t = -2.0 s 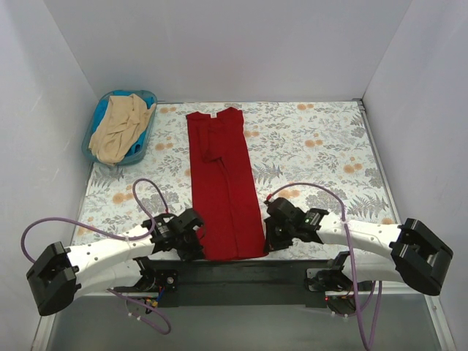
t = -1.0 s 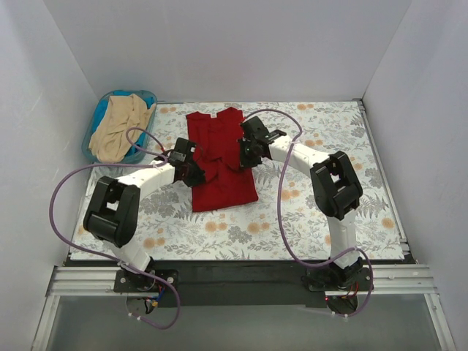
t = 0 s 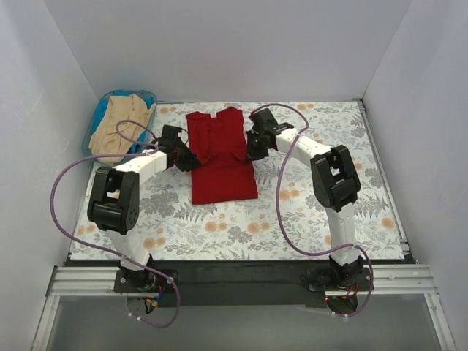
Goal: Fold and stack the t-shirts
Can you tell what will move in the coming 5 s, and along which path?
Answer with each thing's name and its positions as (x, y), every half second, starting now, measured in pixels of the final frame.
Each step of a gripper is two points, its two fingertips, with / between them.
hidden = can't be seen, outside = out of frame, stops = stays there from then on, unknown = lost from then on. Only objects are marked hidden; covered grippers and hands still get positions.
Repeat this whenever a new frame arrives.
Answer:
red t-shirt: (220, 156) (220, 156) (221, 156) (221, 169) (218, 186) (214, 194) (215, 193) (215, 193) (214, 193) (214, 193) (217, 197)
robot's left gripper: (198, 165)/(200, 163) (199, 153)/(200, 152) (214, 159)/(215, 159) (214, 165)/(215, 164) (208, 193)/(209, 192) (202, 198)/(203, 197) (196, 174)/(200, 171) (184, 232)/(189, 226) (178, 249)/(184, 243) (185, 245)/(189, 241) (191, 245)/(192, 244)
robot's right gripper: (246, 160)/(247, 160) (241, 152)/(247, 152) (220, 163)/(220, 163) (224, 170)/(224, 170) (220, 203)/(220, 203) (231, 194)/(231, 194) (247, 185)/(250, 187) (251, 230)/(260, 230) (250, 237)/(259, 239) (247, 237)/(254, 239) (255, 240)/(255, 240)

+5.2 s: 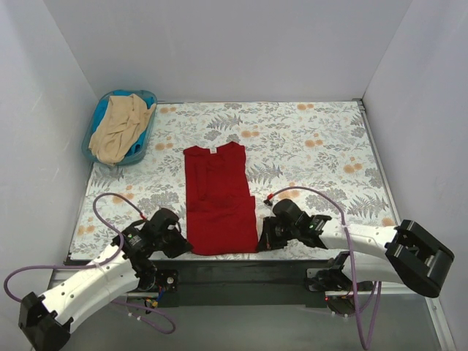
red t-shirt: (219, 200) (217, 186) (217, 175) (218, 167) (217, 161) (215, 159) (215, 159) (215, 159) (222, 159) (261, 167) (319, 188)
robot's left gripper: (191, 247)/(192, 246) (195, 210)/(197, 209) (194, 170)/(195, 169) (194, 148)/(194, 147) (191, 145)/(191, 144) (176, 145)/(182, 130) (205, 149)/(207, 146) (210, 161)/(212, 160) (210, 160)/(211, 159) (210, 135)/(212, 134) (208, 147)/(210, 145)
robot's right gripper: (257, 248)/(257, 248) (247, 203)/(247, 203) (243, 169)/(243, 169) (238, 140)/(238, 140) (236, 134)/(243, 135) (241, 143)/(253, 144) (238, 150)/(251, 150) (226, 156)/(237, 155) (235, 159)/(235, 159) (277, 170)/(277, 170) (342, 210)/(342, 210)

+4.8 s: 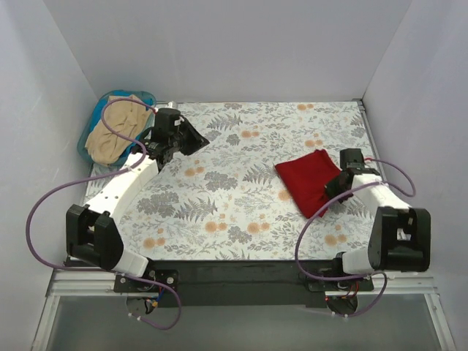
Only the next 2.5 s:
red t-shirt: (310, 181) (338, 202) (351, 212) stops
robot's left gripper: (208, 143)/(209, 141) (210, 150)/(212, 149) (211, 151)/(213, 150) (211, 151)/(213, 150) (213, 154)/(214, 152) (210, 157)/(213, 155)
robot's right gripper: (328, 195)/(328, 195) (363, 225)/(363, 225) (365, 206)/(377, 229) (366, 207)/(380, 229) (365, 215)/(380, 236) (292, 156)/(316, 165)

